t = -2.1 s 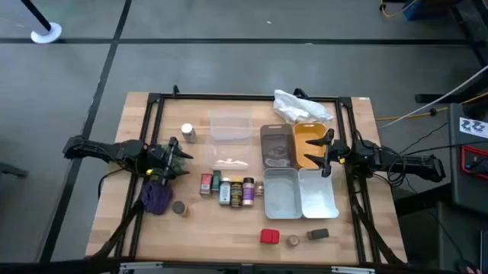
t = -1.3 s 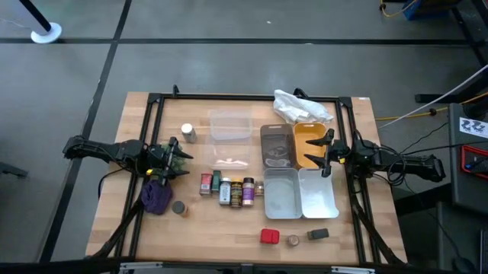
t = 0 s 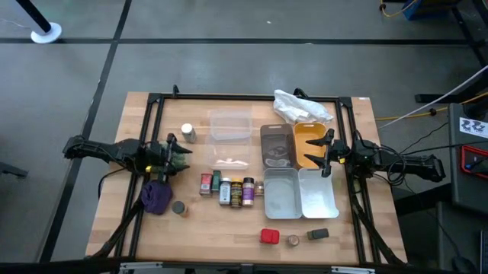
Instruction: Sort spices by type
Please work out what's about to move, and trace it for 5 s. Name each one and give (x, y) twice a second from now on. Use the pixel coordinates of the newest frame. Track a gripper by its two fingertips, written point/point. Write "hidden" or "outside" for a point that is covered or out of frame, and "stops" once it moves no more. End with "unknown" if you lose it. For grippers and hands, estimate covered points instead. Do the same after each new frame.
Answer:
white-capped spice bottle: (188, 133) (188, 133) (188, 133) (188, 133) (188, 133) (188, 133) (188, 133) hidden hidden (192, 128) (201, 113)
robot's left gripper: (192, 152)/(190, 165) (182, 126)/(185, 137) (182, 108)/(190, 117) (183, 108)/(193, 114) (182, 121)/(193, 126) (182, 122)/(193, 127) (180, 127)/(191, 132) (182, 128)/(192, 134) (184, 129)/(191, 134) (187, 126)/(194, 130) (192, 108)/(199, 112)

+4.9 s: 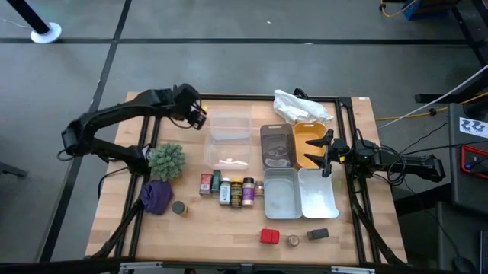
white-capped spice bottle: (197, 114) (213, 107) (220, 116) (220, 120) stops
robot's left gripper: (191, 111)/(198, 116) (207, 103)/(213, 107) (215, 117)/(221, 122) (216, 117)/(223, 124) (215, 113)/(224, 123) (202, 115)/(212, 124) (191, 147)/(203, 157) (197, 167)/(211, 175) (200, 177)/(214, 184) (197, 180)/(211, 185) (196, 182)/(210, 188)

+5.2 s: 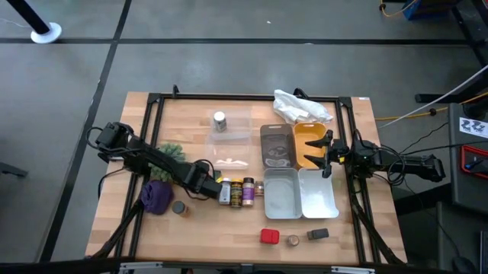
small red spice tin: hidden hidden (213, 180) (231, 173) (247, 174) (249, 176) (249, 177) (250, 178) (250, 178) (253, 179) (263, 165)
robot's left gripper: (195, 184)/(208, 189) (198, 185)/(205, 188) (201, 181)/(207, 185) (226, 173)/(230, 178) (242, 176)/(244, 183) (245, 178)/(246, 184) (245, 178)/(246, 185) (245, 178)/(247, 184) (245, 177)/(246, 185) (245, 174)/(246, 184) (236, 162)/(236, 173)
robot's right gripper: (303, 155)/(305, 143) (304, 155)/(305, 143) (305, 159)/(304, 148) (310, 158)/(307, 148) (289, 161)/(287, 150) (263, 173)/(260, 163) (256, 179)/(252, 170) (253, 185)/(249, 173) (251, 184)/(249, 174) (255, 184)/(253, 175) (267, 157)/(268, 146)

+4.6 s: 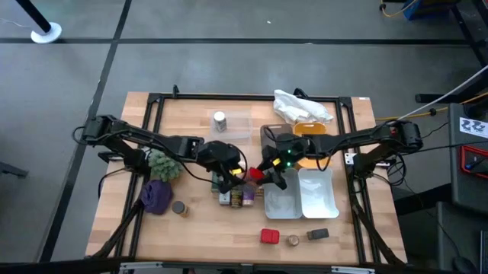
small red spice tin: (254, 179) (265, 162) (276, 145) (280, 138) stops
robot's left gripper: (244, 172)/(245, 182) (235, 161)/(236, 172) (234, 161)/(235, 172) (234, 161)/(235, 172) (234, 161)/(235, 172) (234, 161)/(235, 172) (235, 161)/(234, 173) (235, 162)/(234, 173) (234, 170)/(232, 183) stops
robot's right gripper: (257, 181)/(255, 172) (270, 149)/(272, 138) (281, 139)/(283, 129) (281, 142)/(283, 132) (281, 142)/(283, 130) (283, 143)/(286, 132) (275, 192)/(275, 178) (269, 236)/(268, 219) (268, 238)/(269, 223) (269, 242)/(270, 227) (270, 243)/(271, 228)

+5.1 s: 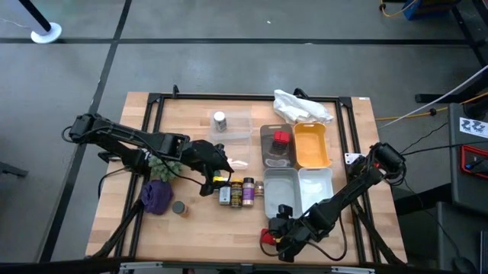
large red spice tin: (270, 236) (270, 236) (271, 237) (271, 233) (274, 215) (283, 165) (283, 148) (282, 151) stops
robot's left gripper: (233, 172)/(231, 185) (233, 172)/(231, 185) (233, 173)/(230, 185) (233, 173)/(230, 185) (233, 173)/(230, 185) (234, 171)/(232, 183) (235, 169)/(233, 182) (235, 169)/(233, 182) (235, 169)/(233, 182) (234, 169)/(233, 182) (209, 173)/(216, 180)
robot's right gripper: (270, 244)/(271, 229) (272, 245)/(272, 230) (272, 245)/(272, 230) (271, 243)/(271, 230) (275, 221)/(275, 208) (285, 171)/(286, 159) (285, 154)/(286, 144) (283, 157)/(284, 147) (284, 158)/(286, 147) (286, 155)/(288, 144) (291, 153)/(293, 141)

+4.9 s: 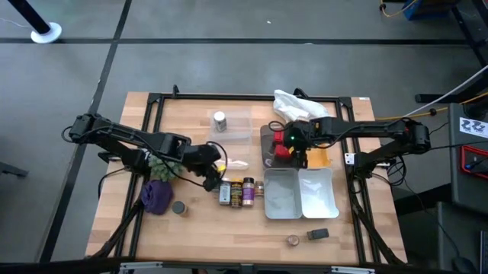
dark green spice tin: (216, 181) (216, 181) (216, 181) (216, 181) hidden hidden (229, 175) (236, 173) (240, 173) (241, 174) (245, 178)
robot's left gripper: (216, 172)/(221, 181) (206, 171)/(215, 177) (211, 175)/(221, 180) (210, 176)/(219, 181) (213, 177)/(216, 180) (212, 175)/(215, 178) (229, 170)/(231, 173) (235, 168)/(236, 172) (236, 167)/(237, 171) (239, 166)/(240, 171) (238, 169)/(239, 177)
robot's right gripper: (291, 154)/(293, 142) (286, 149)/(288, 137) (285, 149)/(287, 137) (285, 149)/(287, 137) (285, 154)/(286, 142) (274, 160)/(272, 148) (258, 163)/(255, 151) (247, 177)/(244, 166) (243, 176)/(240, 165) (242, 174)/(241, 168) (250, 179)/(249, 174)

